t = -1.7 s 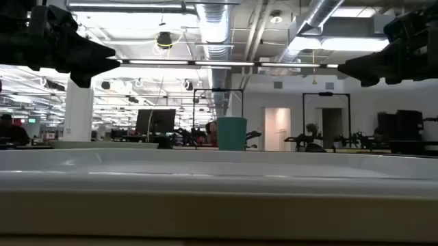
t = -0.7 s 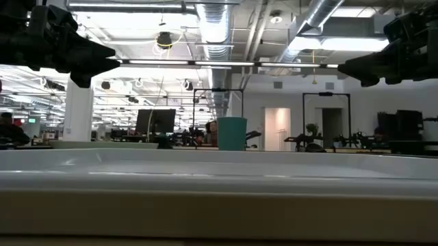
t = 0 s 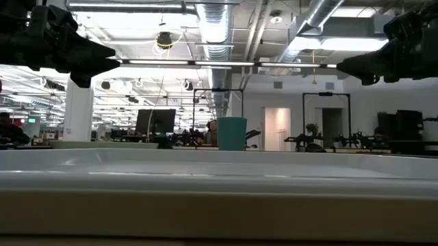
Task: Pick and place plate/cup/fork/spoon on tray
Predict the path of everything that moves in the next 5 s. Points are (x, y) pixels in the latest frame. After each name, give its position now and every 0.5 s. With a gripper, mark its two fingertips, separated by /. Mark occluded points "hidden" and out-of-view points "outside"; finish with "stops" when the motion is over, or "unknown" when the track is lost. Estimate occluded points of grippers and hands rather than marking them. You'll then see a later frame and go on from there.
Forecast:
teal cup: (232, 135) (232, 135) (232, 135) (232, 135) (232, 135) (232, 135) (232, 135) (232, 135) (232, 135) (229, 121) (207, 55)
robot's left gripper: (119, 63)/(114, 54) (119, 63)/(114, 54) (119, 64)/(115, 52) (120, 67)/(119, 56) (120, 63)/(120, 50) (118, 30)/(112, 10) (112, 51)/(115, 35) (114, 52)/(117, 38) (113, 52)/(117, 39) (113, 54)/(118, 43) (109, 59)/(114, 48)
robot's right gripper: (344, 59)/(337, 65) (348, 41)/(341, 59) (338, 46)/(335, 62) (349, 2)/(343, 18) outside (264, 41)/(272, 48) (247, 70)/(256, 76) (239, 104)/(254, 111) (236, 123)/(250, 128) (240, 120)/(241, 120) (216, 51)/(216, 52)

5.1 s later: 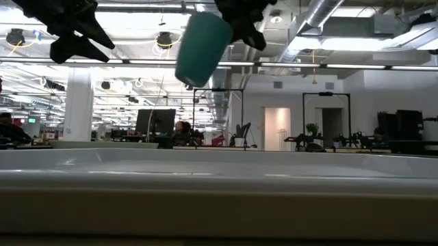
teal cup: (203, 49) (154, 85) (151, 104) (149, 123) (146, 126) (144, 126) (134, 126) stops
robot's left gripper: (109, 60)/(113, 49) (108, 60)/(113, 50) (108, 61)/(113, 50) (108, 61)/(113, 50) (108, 61)/(113, 50) (108, 61)/(113, 50) (106, 64)/(111, 53) (89, 79)/(97, 72) (94, 102)/(100, 98) (91, 127)/(96, 134) (95, 137)/(99, 146)
robot's right gripper: (211, 47)/(211, 47) (168, 76)/(168, 77) (159, 99)/(160, 100) (160, 108)/(161, 109) (159, 113)/(160, 113) (154, 112)/(161, 115) (134, 92)/(148, 102) (153, 39)/(164, 53) outside outside outside

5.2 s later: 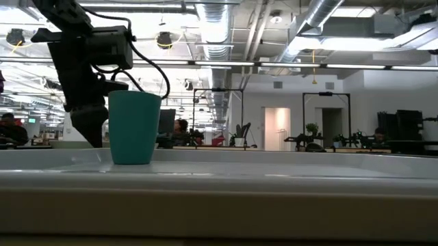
pale green plate: (103, 146) (103, 146) (103, 146) (105, 138) (106, 129) (122, 102) (155, 54) (171, 25) (180, 15) (182, 13) (182, 12)
robot's left gripper: (97, 138)/(100, 147) (91, 148)/(93, 159) (90, 152)/(91, 156) (93, 151)/(94, 151) (107, 132)/(107, 132) (121, 113)/(121, 113) (144, 56)/(144, 56) (147, 38)/(147, 38) (149, 29)/(149, 29) (150, 27)/(150, 27) (150, 26)/(150, 26)
robot's right gripper: outside outside outside outside outside outside outside outside outside/(241, 1) outside outside/(239, 5)

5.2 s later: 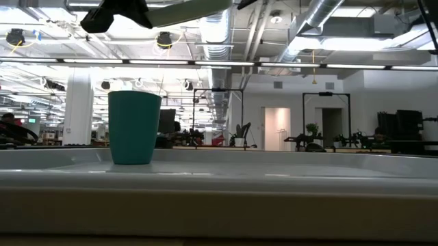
pale green plate: (183, 12) (189, 12) (195, 13) (202, 13) (211, 12) (221, 11) (168, 27) (129, 77) (110, 97) (103, 87) (104, 128)
robot's left gripper: (151, 26)/(151, 26) (152, 25)/(152, 25) (160, 24)/(157, 29) (160, 15)/(159, 28) (132, 3)/(137, 2) outside stops
robot's right gripper: outside/(237, 10) (228, 8)/(230, 10) (230, 10)/(231, 10) (256, 16)/(257, 16) outside (303, 50)/(304, 51) (272, 93)/(274, 95) (252, 130)/(255, 132) (234, 129)/(237, 132) stops

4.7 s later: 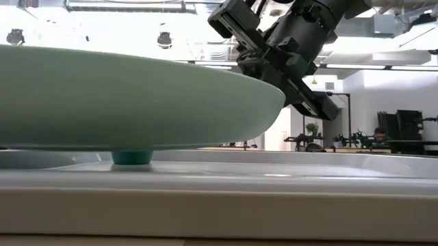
pale green plate: (106, 99) (103, 147) (92, 140) (100, 143) (103, 148) stops
robot's left gripper: outside outside outside outside outside outside (94, 9)/outside (20, 79)/(26, 69) outside outside outside
robot's right gripper: (234, 129)/(237, 131) (232, 142)/(234, 144) (226, 144)/(229, 147) (224, 143)/(236, 152) (216, 138)/(240, 156) (212, 130)/(241, 152) (255, 61)/(275, 82) (331, 31)/(349, 46) (339, 36)/(356, 51) (343, 37)/(359, 51) (345, 35)/(361, 50)

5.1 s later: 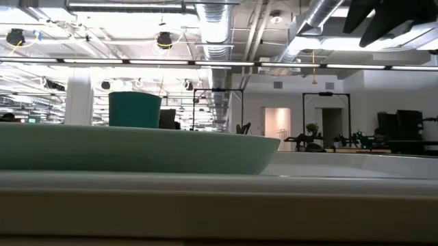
metal fork with brown handle: hidden hidden (31, 59) (55, 18) (136, 23) (148, 25) (157, 26) (165, 23) (170, 13) (176, 3) (233, 16)
robot's left gripper: outside outside (15, 65)/(15, 65) (87, 12)/(87, 12) (152, 9)/(152, 9) (162, 13)/(162, 13) (173, 13)/(173, 13) (175, 16)/(175, 16) (177, 16)/(177, 16) (178, 14)/(180, 14) (169, 21)/(182, 6)
robot's right gripper: (344, 35)/(361, 50) (336, 28)/(352, 45) (299, 23)/(316, 43) outside/(249, 19) outside outside outside outside outside outside (239, 15)/(239, 15)

